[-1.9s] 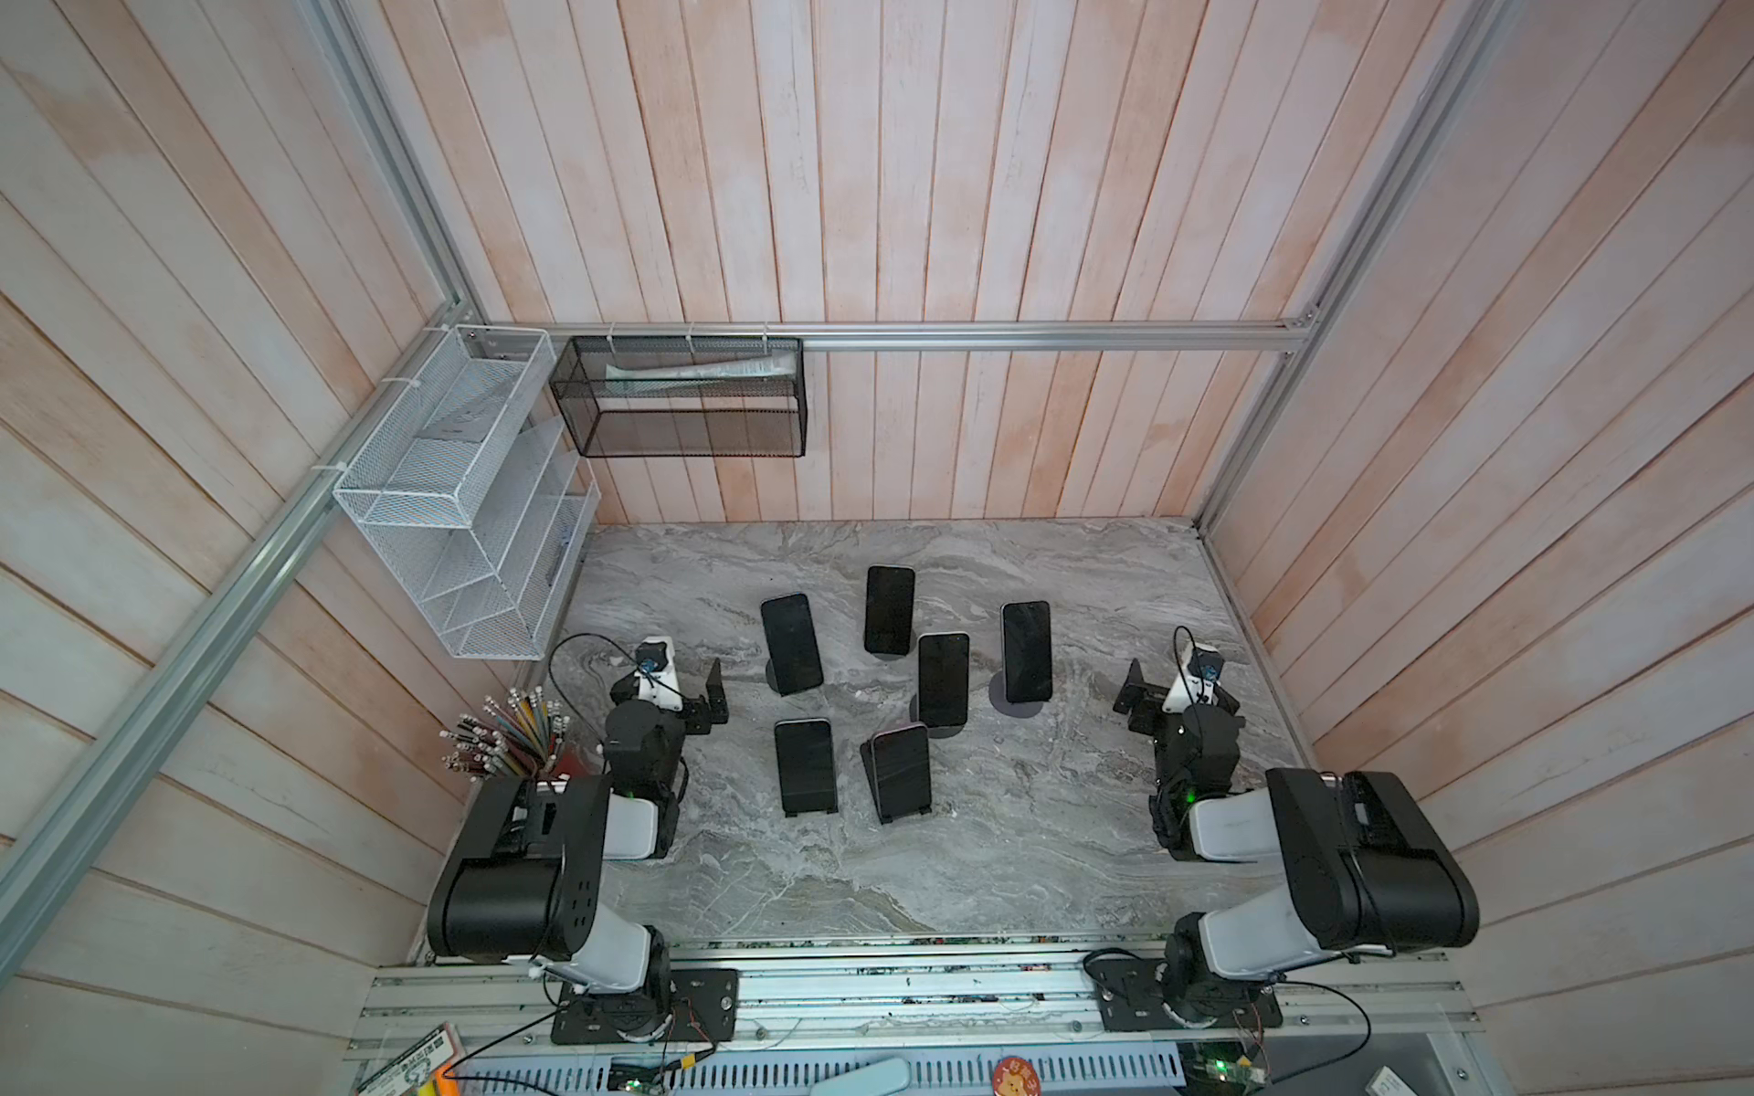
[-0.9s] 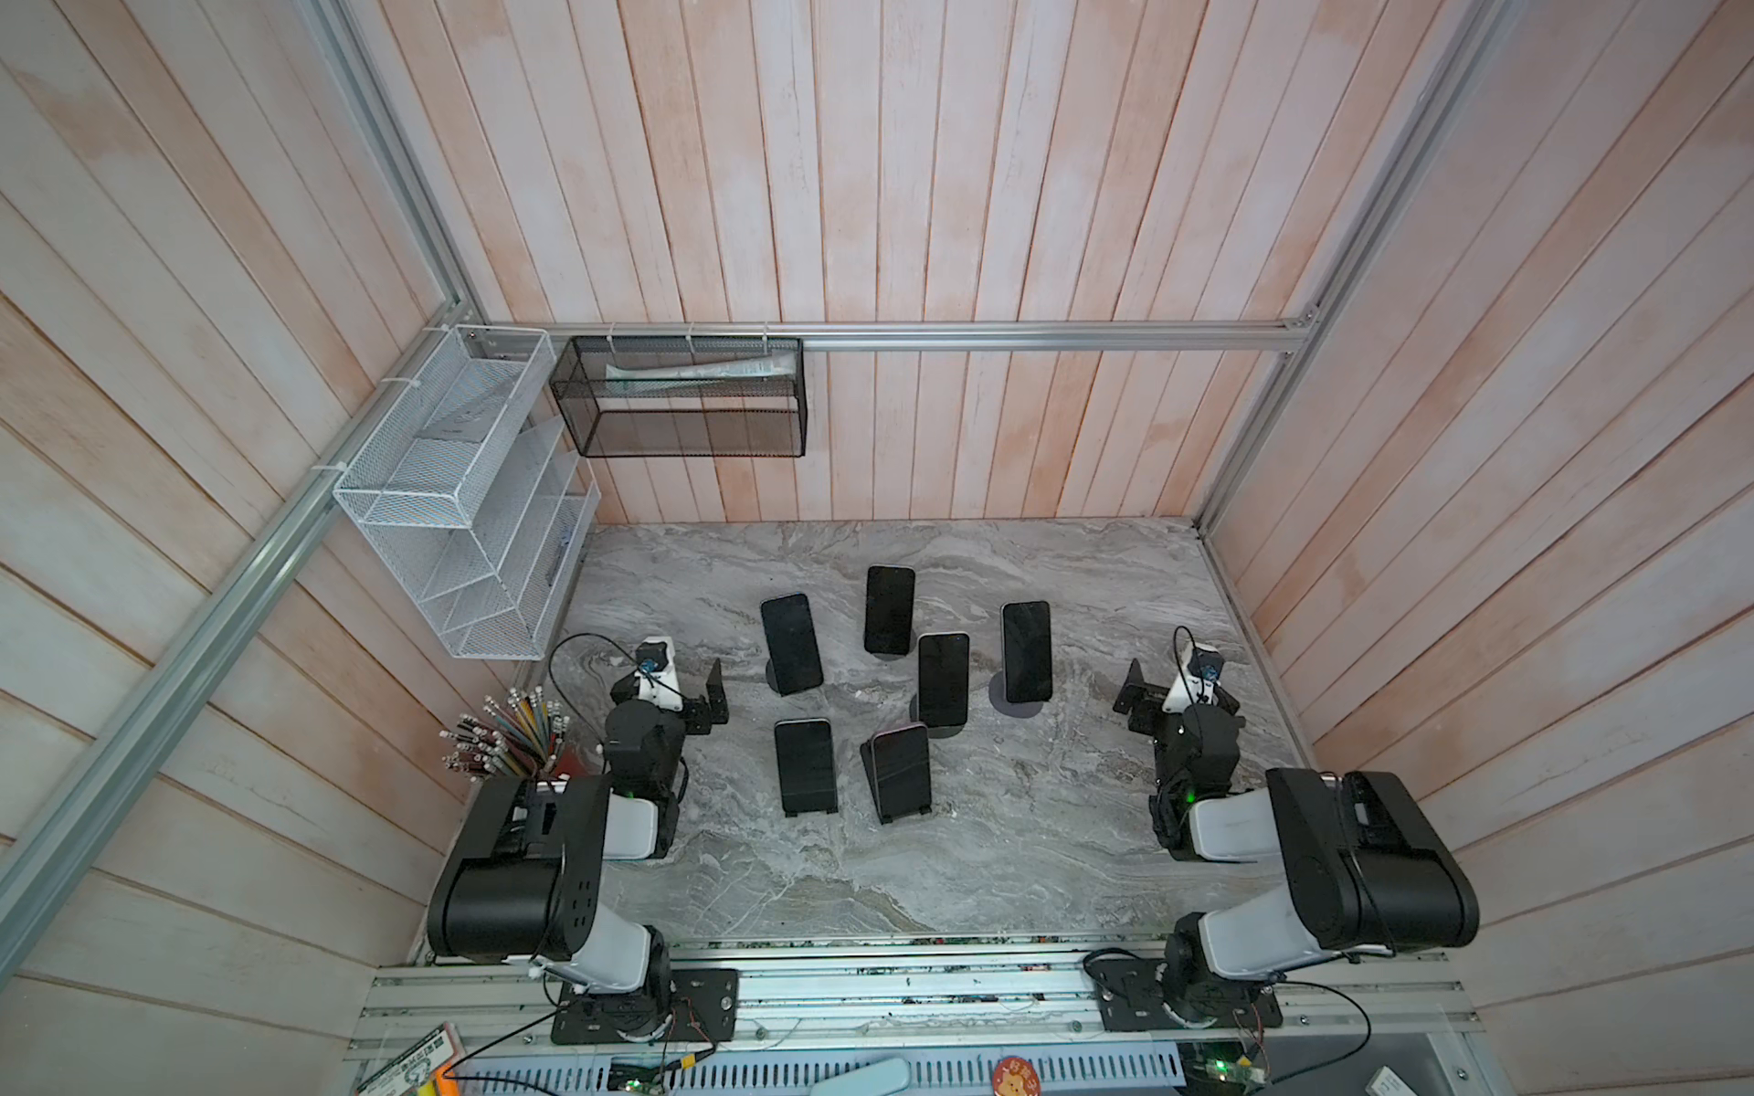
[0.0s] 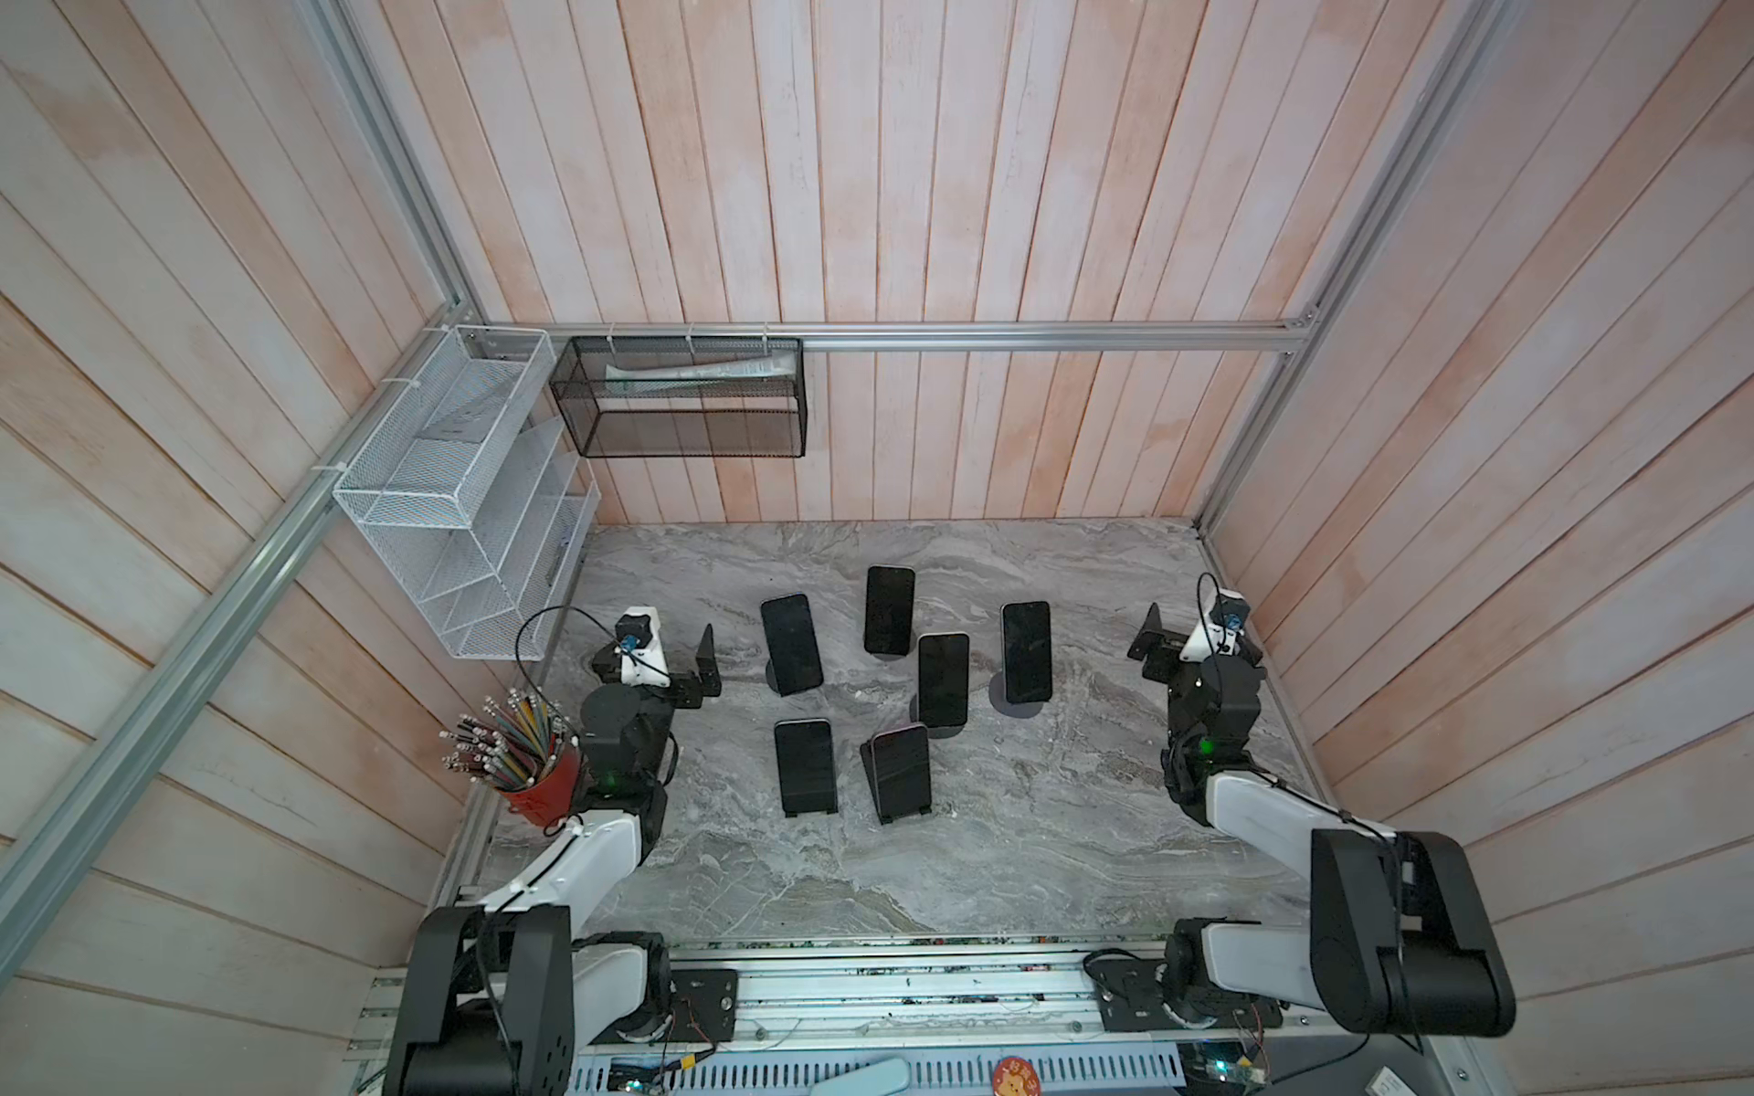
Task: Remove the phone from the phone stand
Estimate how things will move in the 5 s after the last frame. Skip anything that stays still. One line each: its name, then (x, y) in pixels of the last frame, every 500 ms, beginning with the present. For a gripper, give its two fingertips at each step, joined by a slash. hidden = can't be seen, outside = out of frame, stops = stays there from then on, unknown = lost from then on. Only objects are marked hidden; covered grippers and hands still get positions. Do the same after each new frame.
robot's left gripper: (636, 626)/(709, 627) (591, 642)/(634, 601) (667, 664)/(695, 626) (733, 656)/(764, 632) (843, 665)/(883, 663) (873, 677)/(913, 682) stops
robot's right gripper: (1154, 607)/(1227, 625) (1185, 588)/(1238, 623) (1112, 609)/(1164, 631) (1057, 587)/(1111, 595) (1033, 593)/(1091, 599) (1013, 588)/(1073, 589) (999, 600)/(1059, 599) (997, 603)/(1057, 600) stops

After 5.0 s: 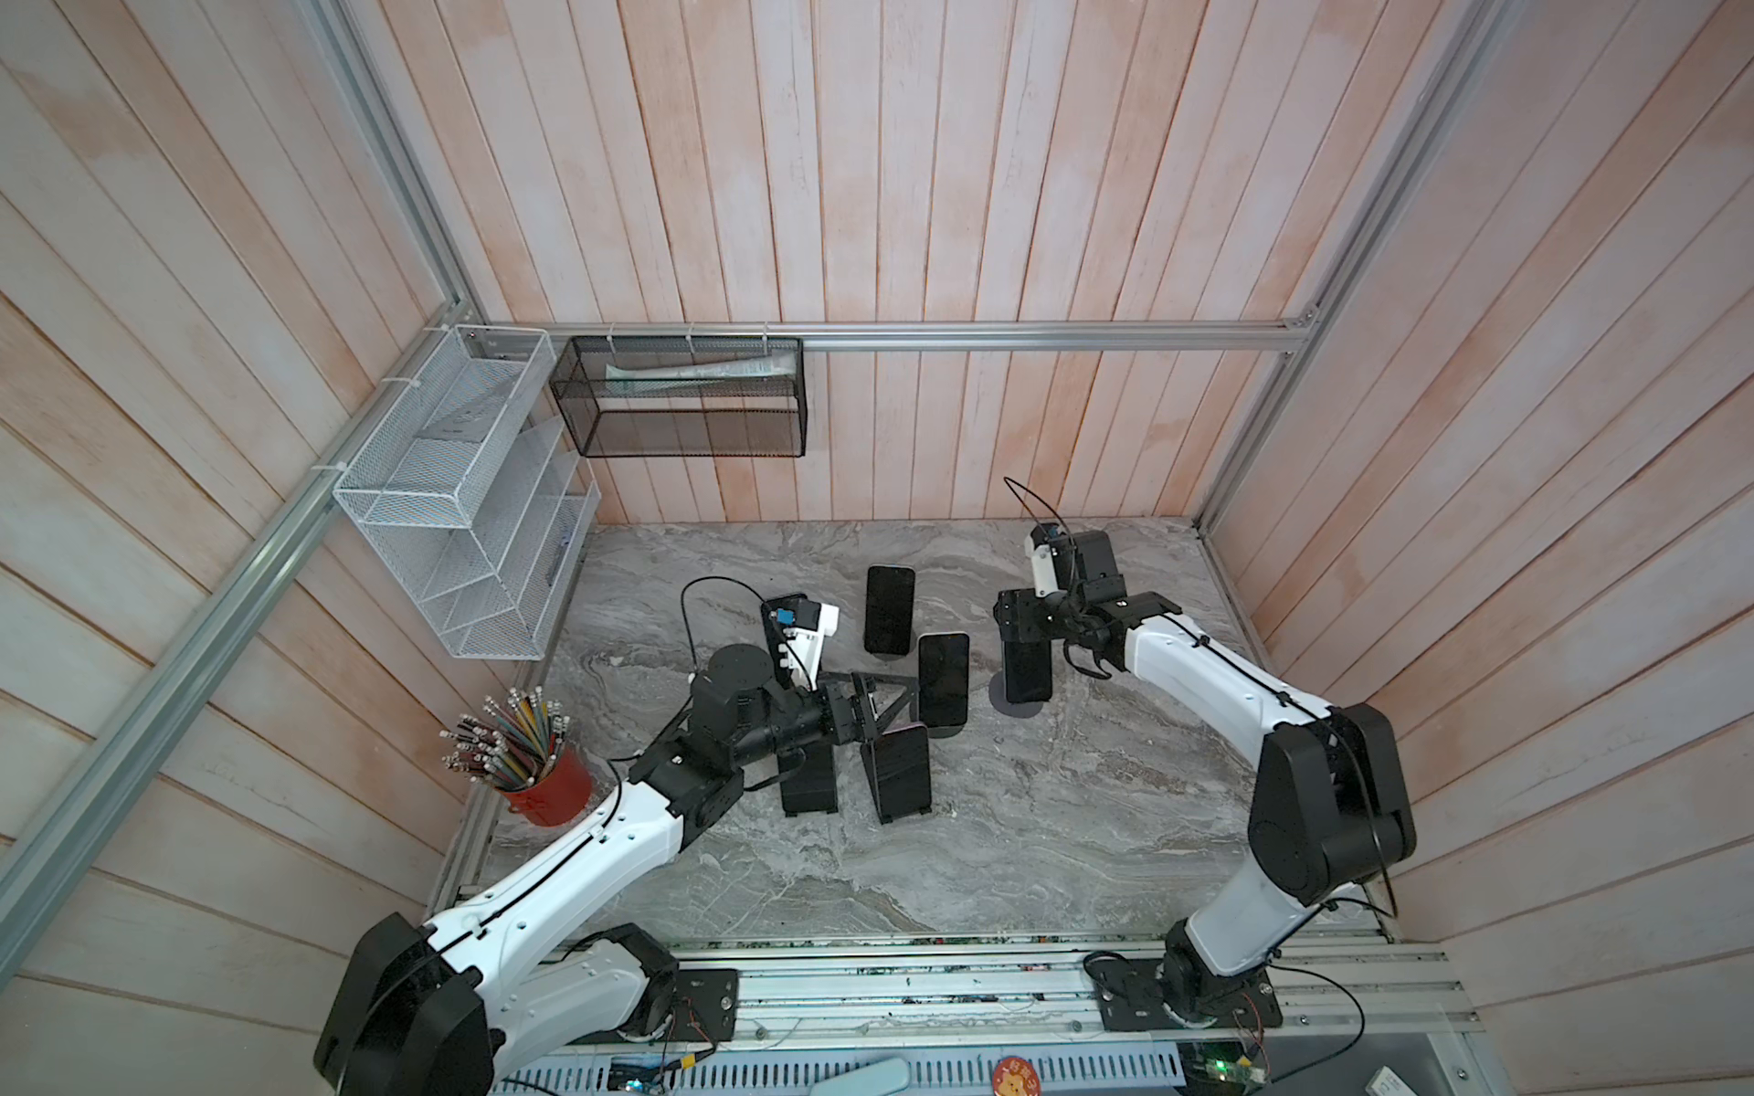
black smartphone: (1028, 652) (1028, 652) (1028, 652) (1030, 652) (1030, 651) (1030, 647) (1038, 643) (1045, 643) (1065, 662) (1080, 693) (1071, 721)
robot's right gripper: (995, 612)/(1045, 607) (997, 612)/(1044, 607) (998, 612)/(1044, 608) (1004, 614)/(1051, 610) (1005, 612)/(1052, 609) (1008, 611)/(1056, 607) (1015, 611)/(1063, 607) (1027, 608)/(1077, 604) (1046, 623)/(1098, 620) (1058, 664)/(1111, 661) (1064, 699)/(1117, 699)

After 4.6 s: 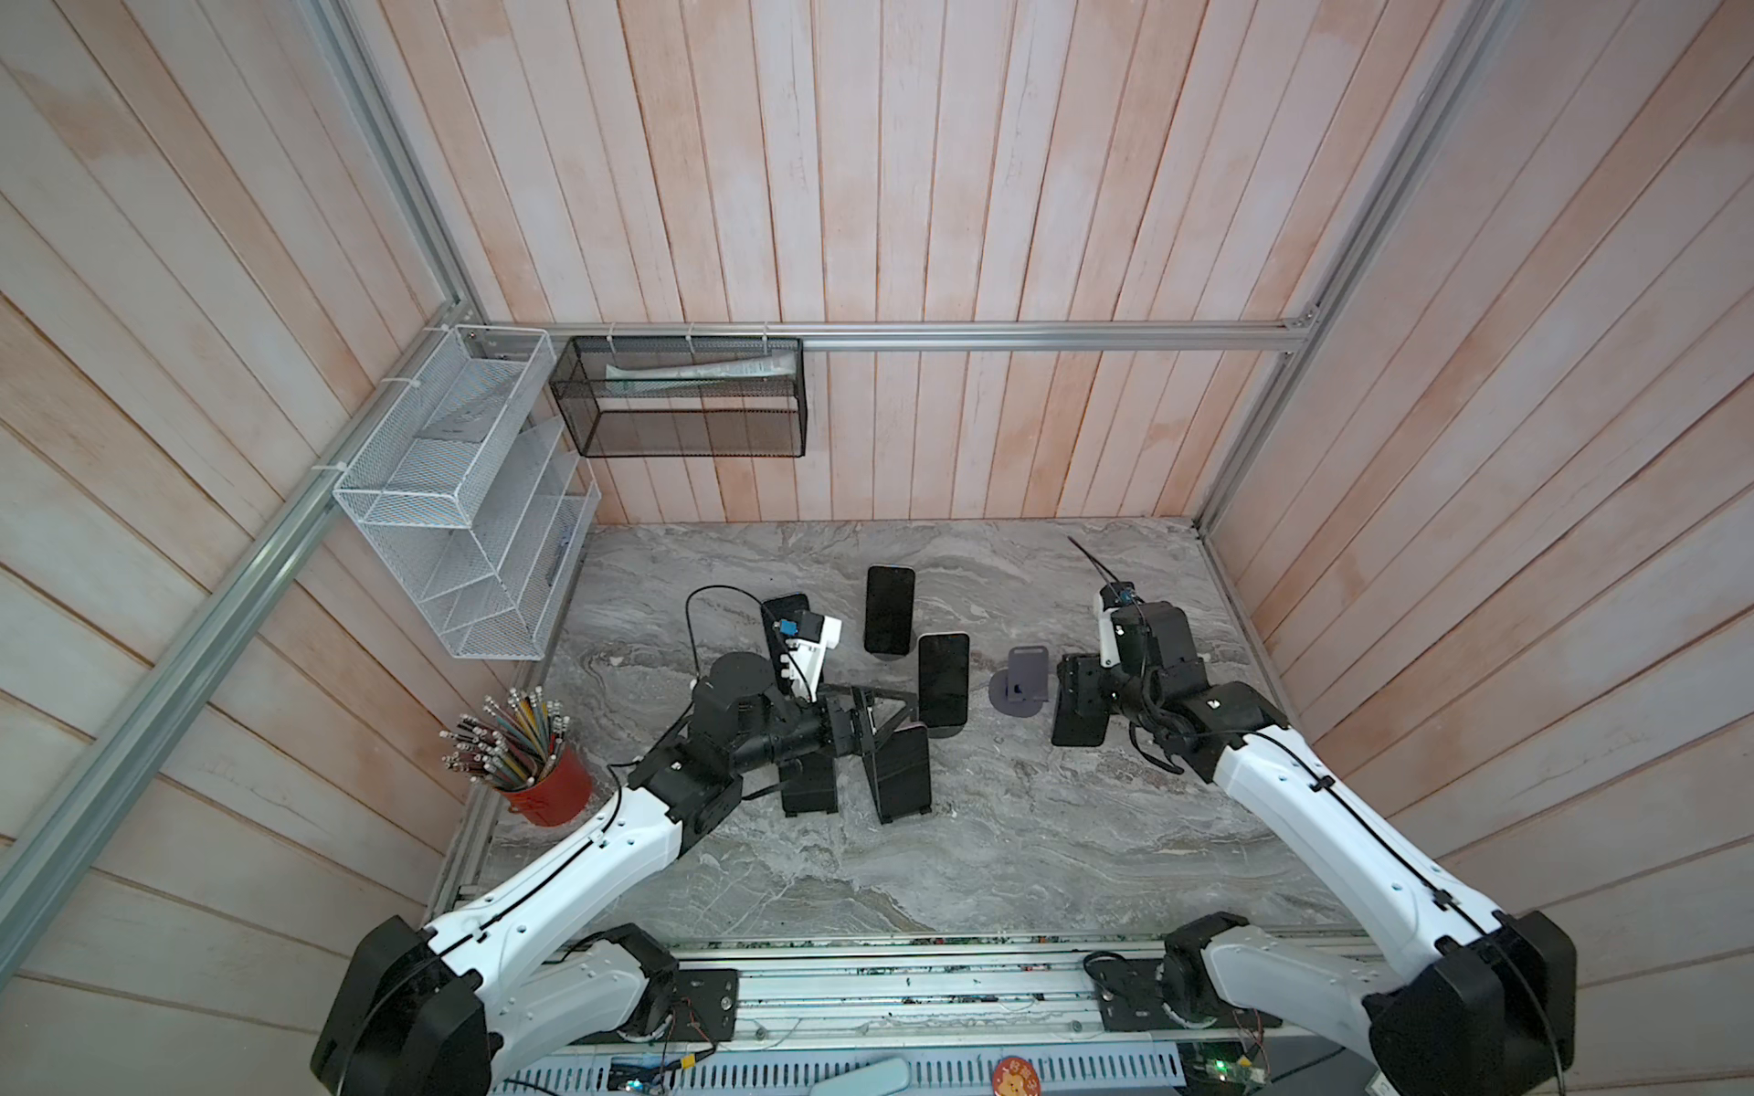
black smartphone: (1083, 701) (1067, 728) (1052, 756) (1042, 778) (1036, 794) (1033, 807) (1031, 811) (1026, 806) stops
robot's right gripper: (1062, 669)/(1115, 667) (1057, 707)/(1109, 707) (1032, 728)/(1081, 728) (1021, 737)/(1070, 736) (1011, 745)/(1059, 745) (1006, 755)/(1054, 756) (1001, 760)/(1048, 762) (998, 756)/(1045, 758) stops

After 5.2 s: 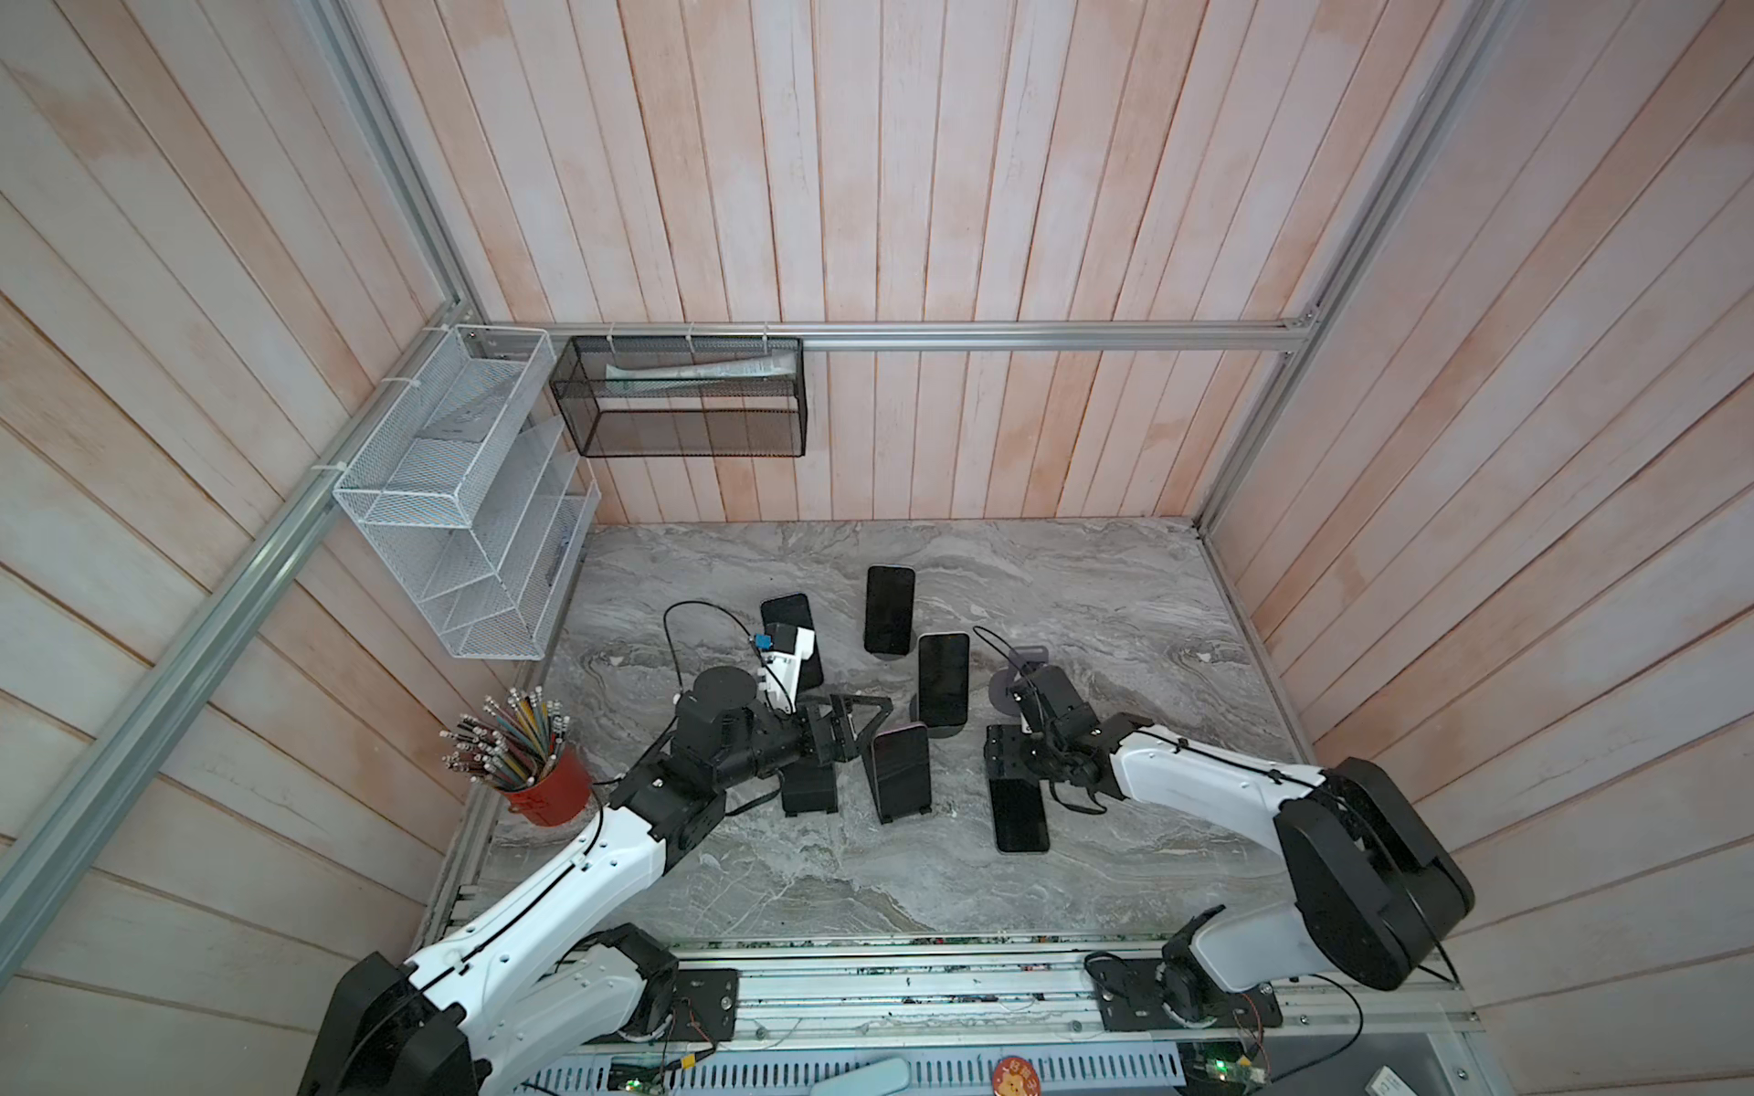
purple-grey phone stand: (1020, 682) (1020, 682) (1020, 682) (1020, 682) (1022, 680) (1027, 657) (1010, 588) stops
robot's left gripper: (845, 703)/(890, 705) (812, 679)/(860, 685) (768, 689)/(814, 677) (780, 701)/(827, 681) (783, 695)/(830, 676) (781, 688)/(829, 670) (769, 680)/(818, 663) (779, 680)/(827, 666) (755, 684)/(803, 668) (750, 699)/(795, 679) (745, 716)/(786, 690)
robot's right gripper: (987, 752)/(1039, 753) (999, 713)/(1062, 711) (1011, 647)/(1074, 647) (1005, 659)/(1049, 660) (1008, 655)/(1044, 656) (1025, 632)/(1062, 636) (994, 562)/(1028, 562) (979, 566)/(1025, 563) (1021, 563)/(1074, 567) (1072, 635)/(1124, 646) (1073, 650)/(1121, 665)

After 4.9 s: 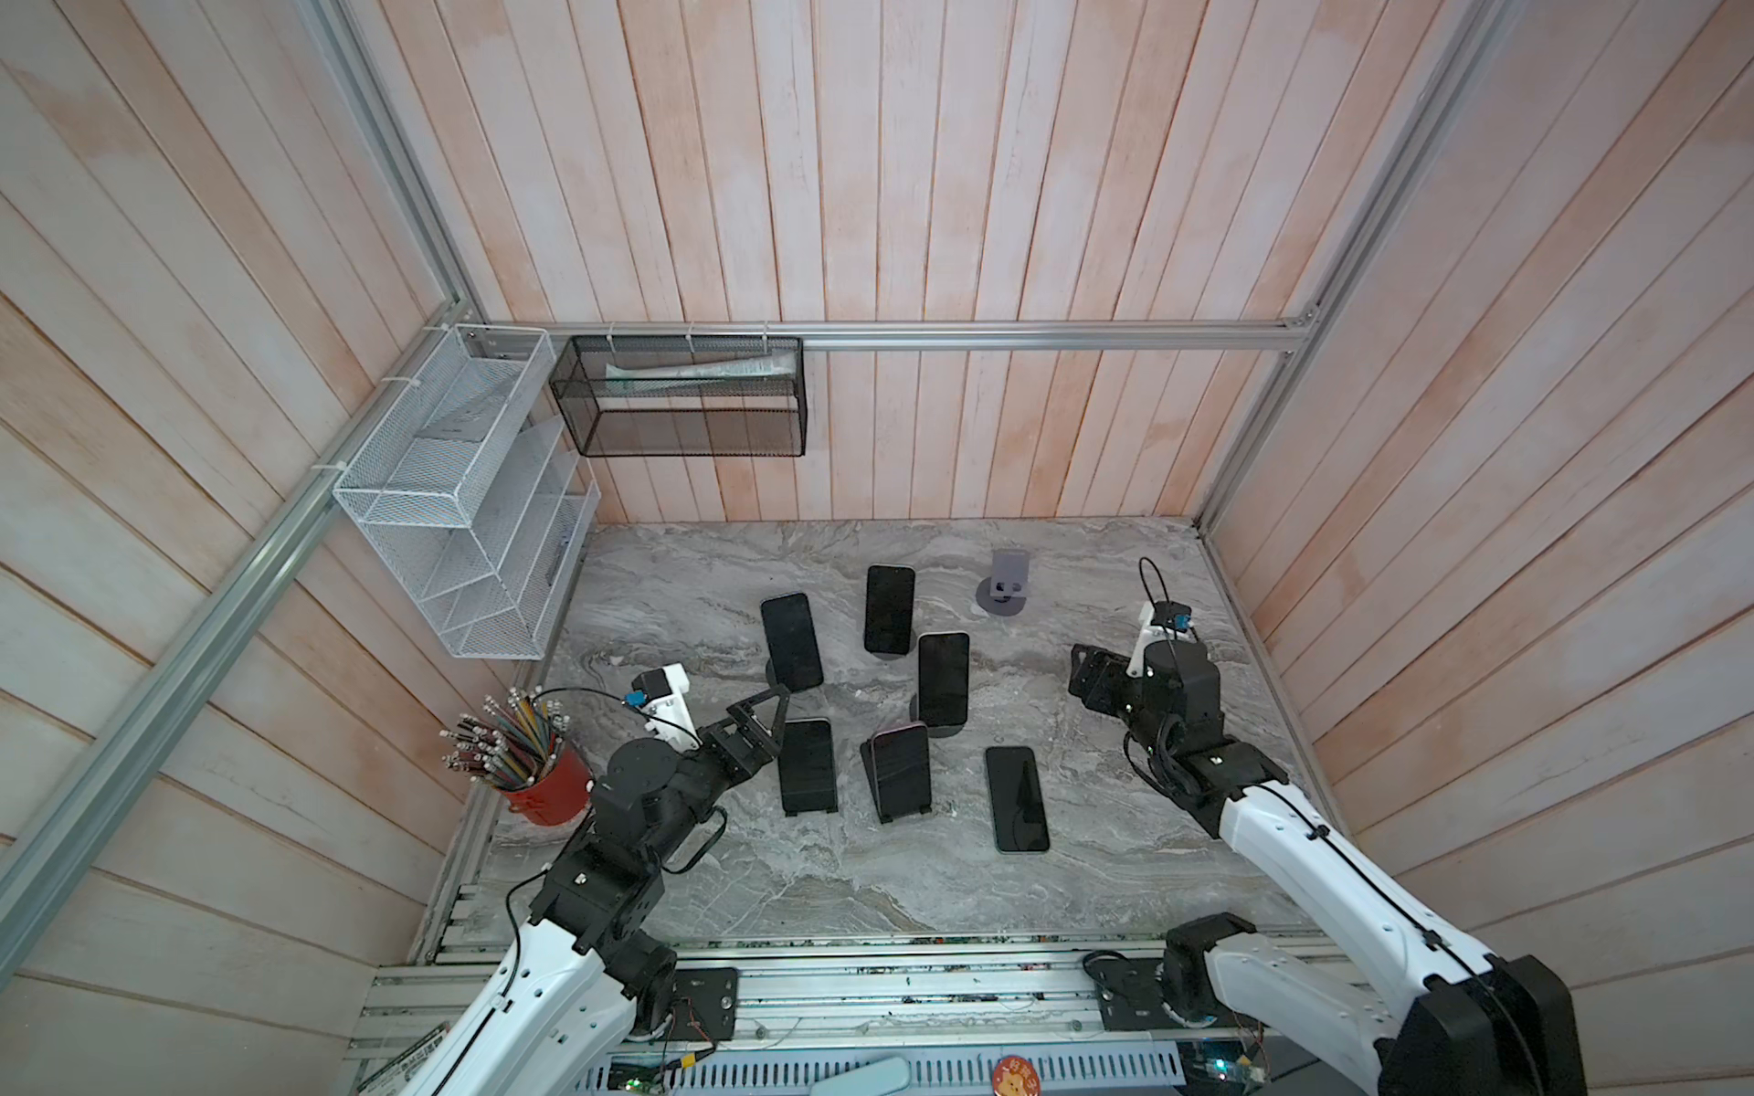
robot's right gripper: (1077, 649)/(1126, 664) (1053, 648)/(1099, 661) (1015, 629)/(1065, 638) (975, 629)/(1032, 635) (929, 606)/(992, 608) (922, 623)/(985, 624) (916, 628)/(981, 629) (914, 634)/(976, 635) stops

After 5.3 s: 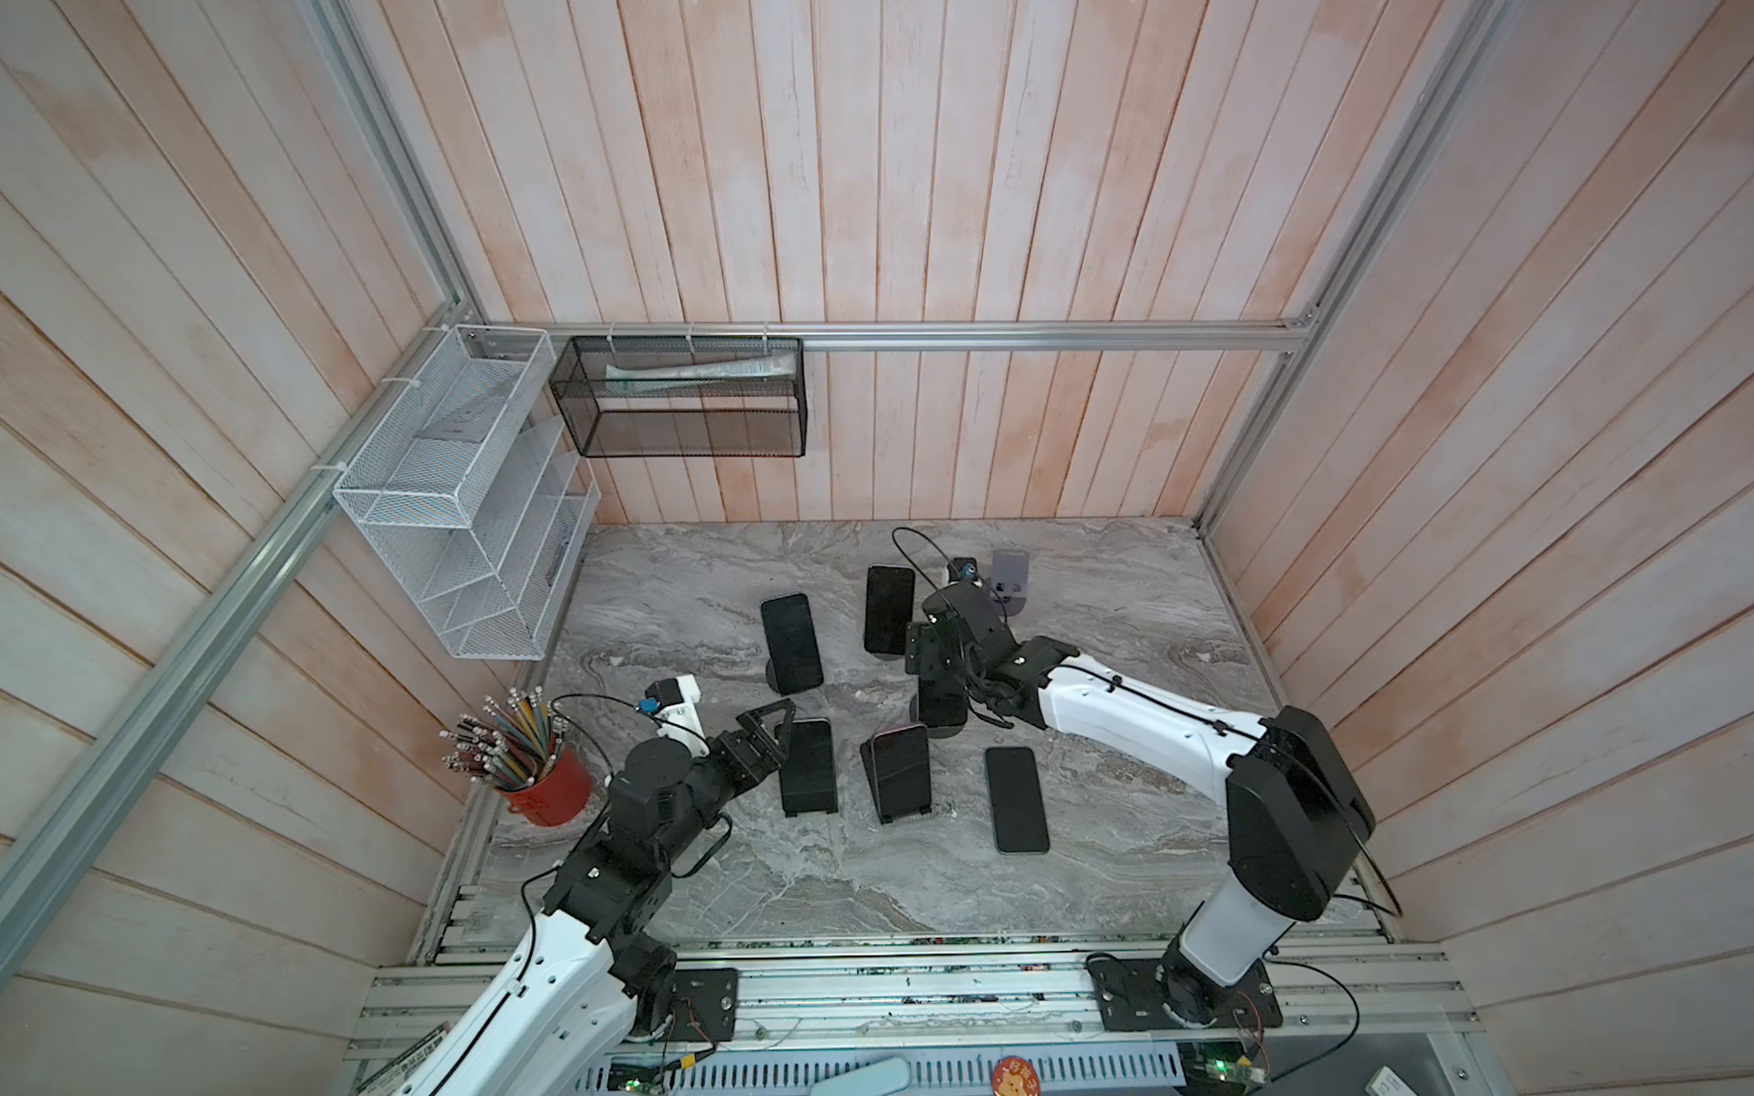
black smartphone: (943, 680) (943, 680) (943, 680) (943, 680) (946, 681) (949, 672) (955, 665) (967, 666) (994, 672) (1055, 697) (1088, 701)
robot's left gripper: (750, 731)/(791, 704) (749, 733)/(791, 706) (747, 734)/(790, 707) (747, 733)/(791, 706) (751, 725)/(796, 701) (758, 716)/(803, 693) (760, 715)/(805, 693) (760, 714)/(804, 692) (764, 708)/(811, 688) (768, 693)/(815, 674) (769, 690)/(815, 671)
robot's right gripper: (910, 636)/(966, 636) (910, 639)/(964, 639) (911, 641)/(963, 640) (914, 641)/(963, 640) (917, 645)/(967, 642) (924, 639)/(975, 635) (932, 631)/(983, 627) (940, 631)/(991, 627) (960, 634)/(1013, 628) (1040, 663)/(1096, 663) (1073, 664)/(1130, 666)

